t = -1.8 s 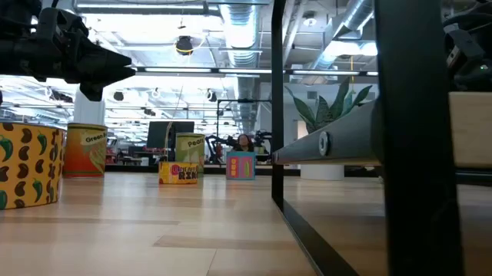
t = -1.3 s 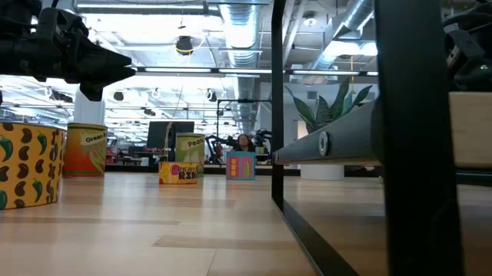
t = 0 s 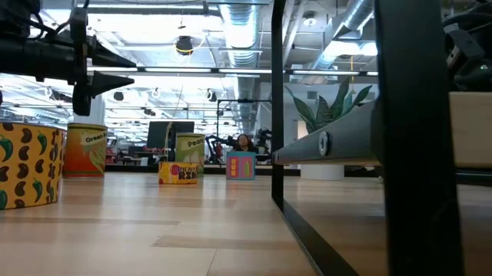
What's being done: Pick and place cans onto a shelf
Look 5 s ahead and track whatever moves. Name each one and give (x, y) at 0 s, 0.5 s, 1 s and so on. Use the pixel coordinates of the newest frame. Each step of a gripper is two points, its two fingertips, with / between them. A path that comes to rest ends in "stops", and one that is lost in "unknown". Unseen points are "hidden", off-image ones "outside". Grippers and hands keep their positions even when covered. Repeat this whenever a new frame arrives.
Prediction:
robot's left gripper: (134, 81)/(136, 68) (135, 81)/(136, 67) (133, 83)/(135, 70) (135, 81)/(136, 66) (134, 55)/(132, 40) (130, 32)/(126, 16) (131, 42)/(129, 27) (132, 48)/(131, 33) (112, 52)/(116, 46) (74, 87)/(74, 87) (70, 103)/(70, 103)
robot's right gripper: (381, 107)/(379, 110) (375, 91)/(374, 94) (374, 77)/(372, 80) (375, 55)/(373, 59) outside outside outside outside outside (261, 7)/(262, 9) (268, 16)/(269, 18)

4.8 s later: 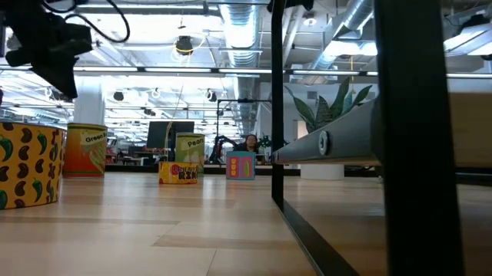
blue and pink rectangular tin: (241, 166) (241, 166) (241, 166) (241, 166) (241, 166) (241, 166) (245, 166) (264, 117) (287, 56) hidden hidden
robot's left gripper: (73, 98)/(73, 98) (84, 104)/(84, 104) (130, 54)/(130, 54) (133, 62)/(133, 62) (138, 71)/(138, 71) stops
robot's right gripper: (265, 12)/(266, 14) (265, 19)/(266, 21) (240, 94)/(240, 94) (237, 146)/(237, 145) (239, 148)/(239, 147) (235, 152)/(236, 150) (235, 168)/(237, 164) (240, 158)/(240, 158) (261, 53)/(261, 53) outside outside

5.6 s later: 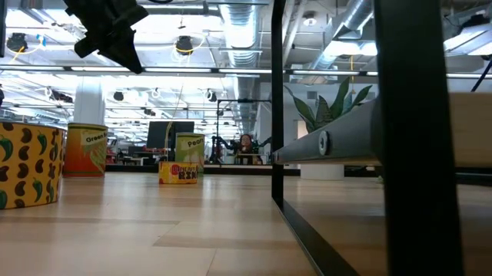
green pears can: (190, 155) (190, 155) (190, 155) (190, 155) (190, 155) (190, 155) (190, 155) (207, 155) (249, 154) (291, 154) (291, 154)
robot's left gripper: (140, 72)/(140, 72) (140, 72)/(140, 72) (140, 72)/(140, 72) (140, 72)/(140, 72) (140, 73)/(140, 73) (153, 64)/(155, 63) (183, 110)/(188, 110) (184, 123)/(184, 123) (194, 148)/(194, 148) (179, 113)/(180, 113) (89, 111)/(89, 111)
robot's right gripper: outside outside outside outside outside outside/(349, 0) outside outside outside stops

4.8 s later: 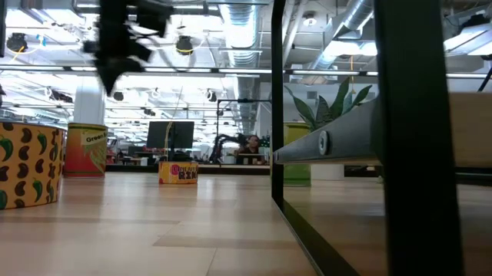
green pears can: (291, 154) (291, 154) (291, 154) (291, 154) (291, 154) (291, 154) (291, 154) (291, 154) (280, 154) (295, 152) (319, 89)
orange green beans can: (85, 150) (106, 150) (149, 151) (196, 152) (243, 153) (243, 153) (243, 153) (243, 153) (239, 153) stops
short yellow pineapple rings can: (178, 172) (178, 172) (179, 172) (202, 174) (219, 176) stops
robot's left gripper: (106, 95)/(106, 95) (61, 129)/(61, 129) (106, 127)/(106, 127) (163, 149)/(163, 149) (154, 136)/(154, 136) (131, 85)/(131, 85) (113, 85)/(117, 85) (115, 84)/(119, 85) stops
robot's right gripper: outside outside outside outside outside (311, 41)/(309, 43) (290, 89)/(290, 93) (289, 115)/(286, 116) (286, 152)/(284, 148) (286, 136)/(286, 136) (316, 52)/(316, 52)

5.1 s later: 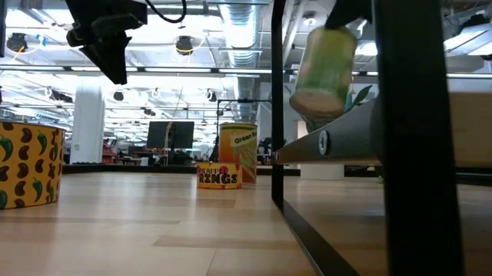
green pears can: (324, 73) (386, 67) (376, 68) (366, 69) (356, 70) stops
robot's left gripper: (118, 83)/(123, 84) (124, 82)/(130, 82) (125, 82)/(131, 82) (126, 82)/(130, 82) (126, 82)/(130, 82) (127, 81)/(132, 82) (132, 80)/(137, 80) (122, 82)/(126, 83) (91, 70)/(91, 71) (101, 41)/(101, 38) (104, 34)/(106, 30)
robot's right gripper: (327, 37)/(327, 37) (395, 22)/(395, 22) (380, 21)/(380, 21) (348, 28)/(346, 32) (326, 25)/(325, 31) outside (241, 21)/(245, 23) (218, 78)/(226, 84) (210, 108)/(222, 114) (222, 116)/(235, 119) (215, 139)/(232, 140)

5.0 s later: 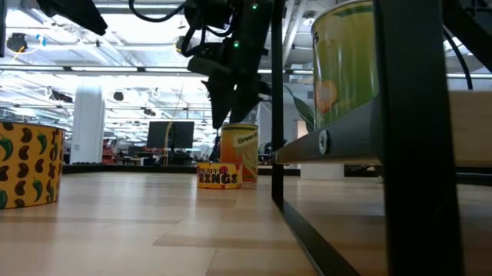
orange green beans can: (239, 153) (241, 153) (244, 133) (299, 31) hidden hidden (442, 17) (442, 8) (428, 23) (435, 35) (441, 38)
robot's left gripper: (104, 34)/(106, 30) (106, 33)/(107, 28) (107, 32)/(109, 27) (110, 30)/(112, 25) (110, 30)/(112, 25) (112, 28)/(114, 23) stops
robot's right gripper: (215, 139)/(232, 140) (223, 137)/(229, 137) (233, 112)/(233, 112) outside outside outside outside outside outside outside outside

